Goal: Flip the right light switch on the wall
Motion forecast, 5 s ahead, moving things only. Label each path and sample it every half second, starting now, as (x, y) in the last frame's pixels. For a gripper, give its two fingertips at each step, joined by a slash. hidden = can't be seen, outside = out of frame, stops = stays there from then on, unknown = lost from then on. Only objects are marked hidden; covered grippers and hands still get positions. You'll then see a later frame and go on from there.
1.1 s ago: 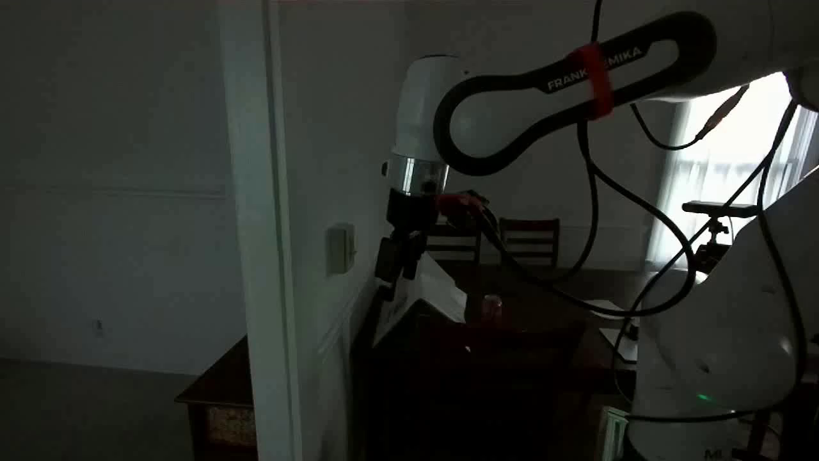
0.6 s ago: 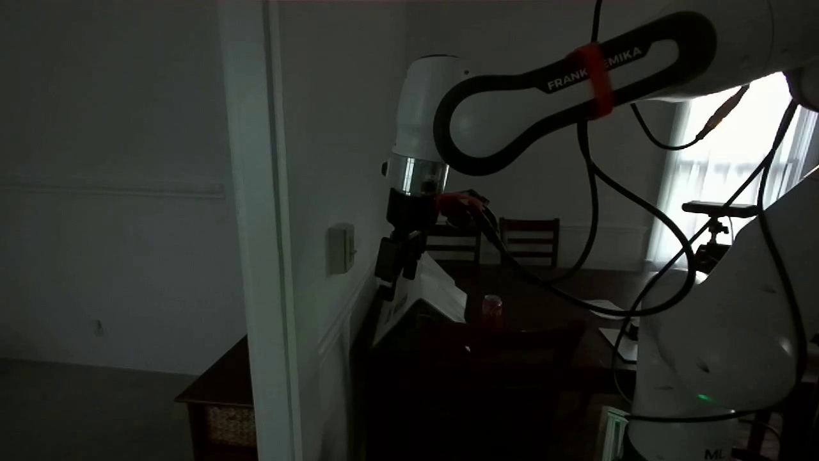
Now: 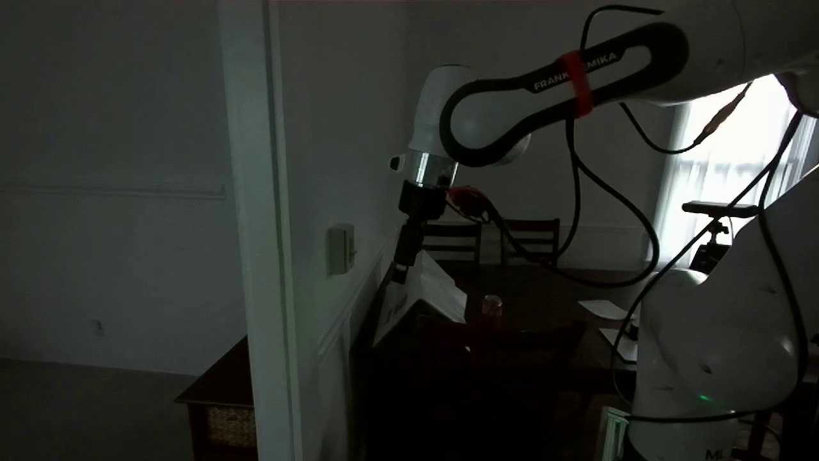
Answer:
gripper: (408, 263)/(399, 279) (424, 260)/(423, 268) (425, 262)/(420, 255) (420, 263)/(415, 254) (401, 260)/(392, 241) (376, 258)/(368, 229) (363, 262)/(357, 232) (356, 263)/(350, 232) stops

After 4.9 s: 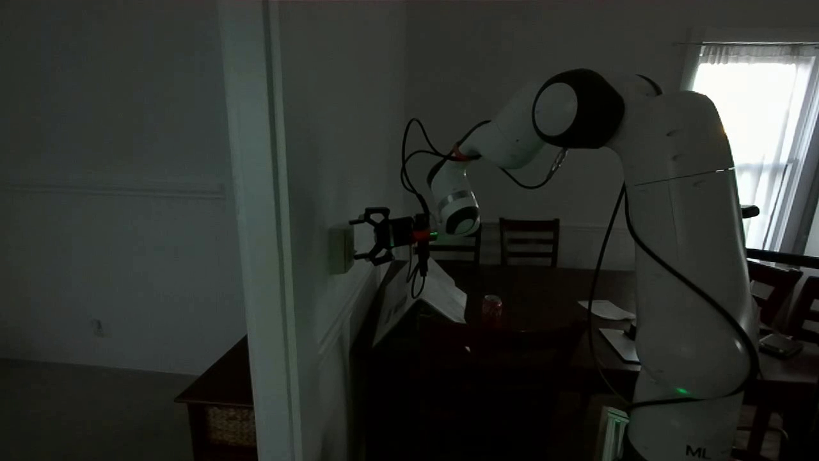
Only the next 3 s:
gripper: (354, 258)/(350, 226) (354, 256)/(350, 224) (354, 249)/(352, 216) (354, 249)/(353, 216) (370, 255)/(360, 224) (409, 261)/(390, 239) (436, 239)/(413, 231)

